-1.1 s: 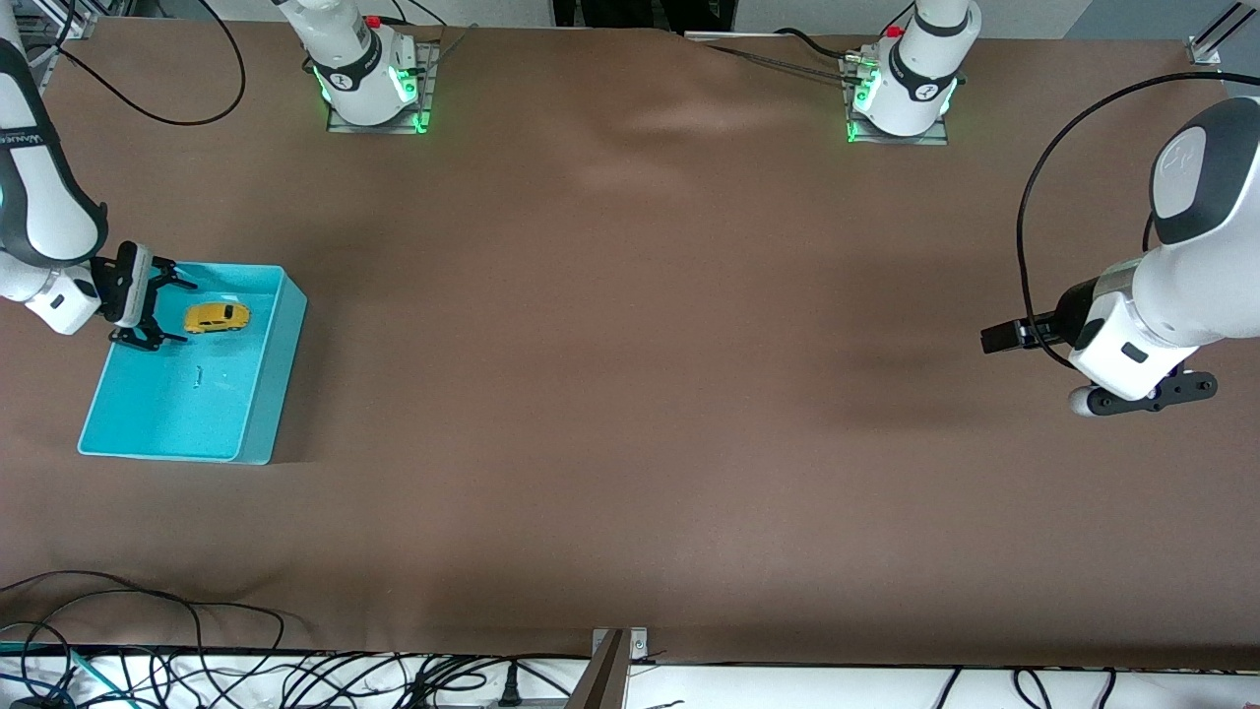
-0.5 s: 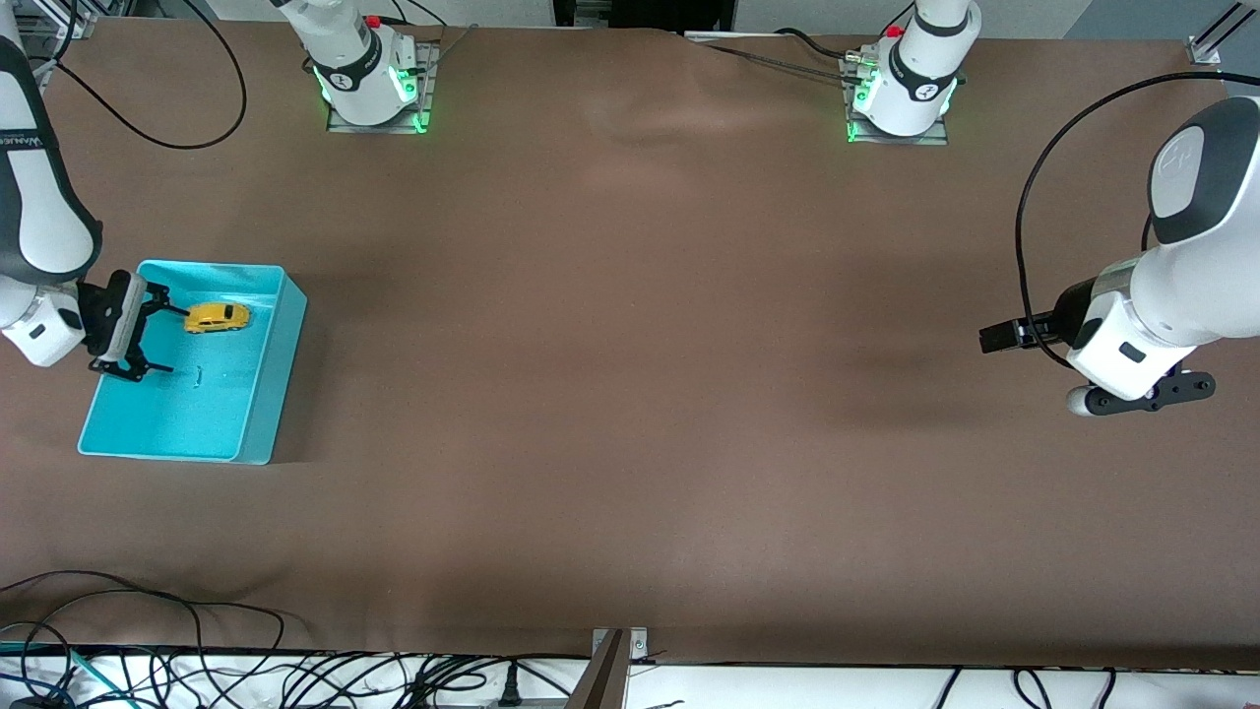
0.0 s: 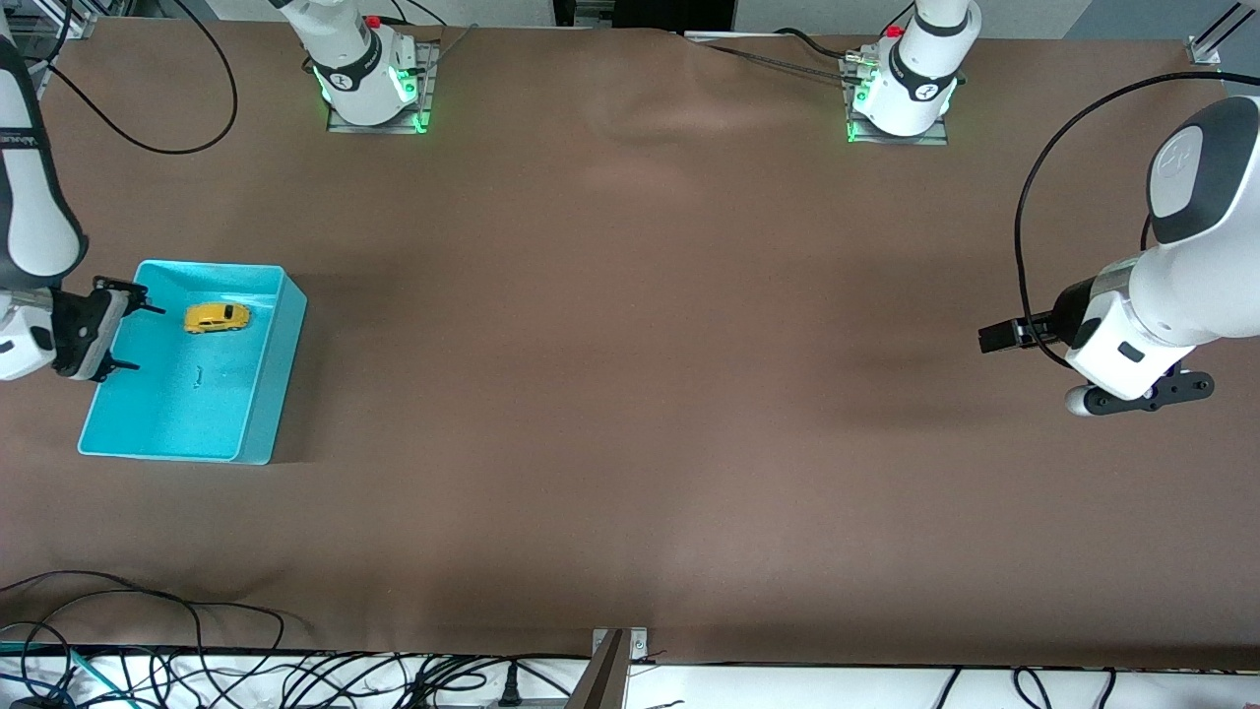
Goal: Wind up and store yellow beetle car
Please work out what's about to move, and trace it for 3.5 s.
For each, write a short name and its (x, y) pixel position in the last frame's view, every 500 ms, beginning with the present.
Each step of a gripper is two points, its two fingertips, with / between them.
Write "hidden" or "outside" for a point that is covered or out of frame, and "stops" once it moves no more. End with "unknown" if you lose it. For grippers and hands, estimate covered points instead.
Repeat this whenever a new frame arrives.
robot's right gripper: (136, 362)/(159, 312) (34, 403)/(78, 344) (34, 377)/(93, 323) (40, 315)/(121, 279) (64, 263)/(154, 253) (74, 257)/(162, 254) (120, 242)/(198, 236) (104, 231)/(184, 228)

